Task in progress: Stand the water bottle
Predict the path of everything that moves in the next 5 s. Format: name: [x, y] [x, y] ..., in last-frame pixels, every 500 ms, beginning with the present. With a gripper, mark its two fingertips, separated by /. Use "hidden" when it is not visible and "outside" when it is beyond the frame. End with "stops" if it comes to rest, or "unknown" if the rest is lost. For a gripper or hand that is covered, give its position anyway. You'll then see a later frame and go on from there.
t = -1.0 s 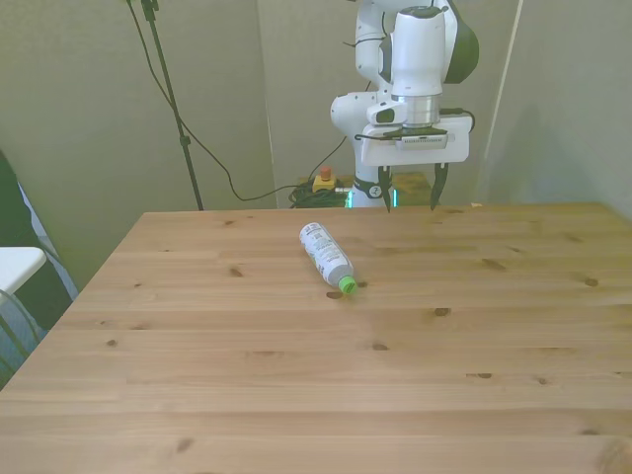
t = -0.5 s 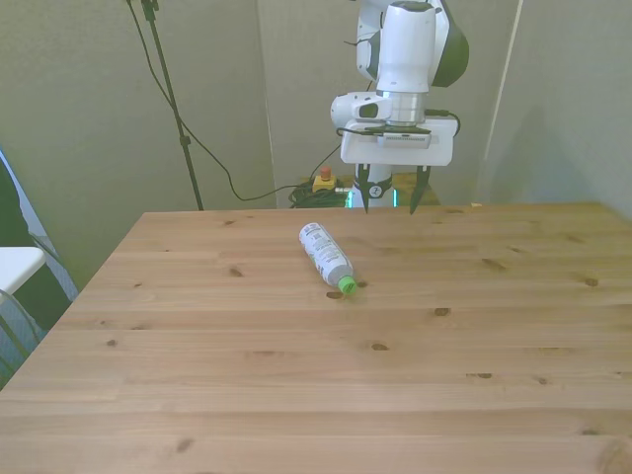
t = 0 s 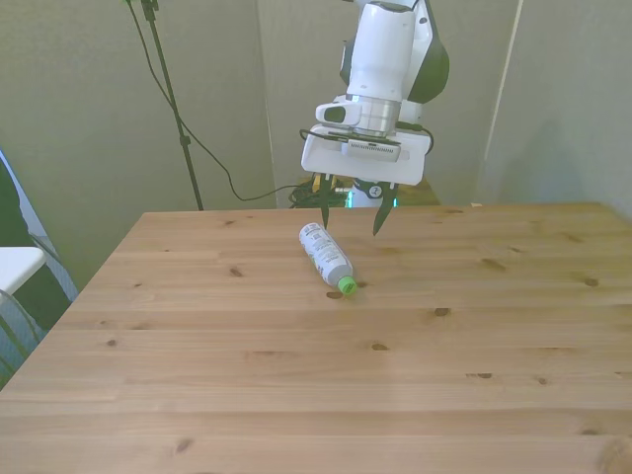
water bottle with green cap: [327, 257] [327, 257] [327, 257] [327, 257] [327, 257] [336, 255] [330, 263] [325, 272] [320, 280] [336, 339] [333, 367]
robot gripper: [326, 230]/[374, 235] [333, 262]/[381, 266] [332, 285]/[378, 288] [324, 295]/[369, 299] [329, 296]/[361, 300] [333, 293]/[353, 296] [321, 278]/[341, 283] [308, 262]/[329, 271] [296, 247]/[317, 258] [307, 291]/[329, 307] [304, 322]/[325, 341]

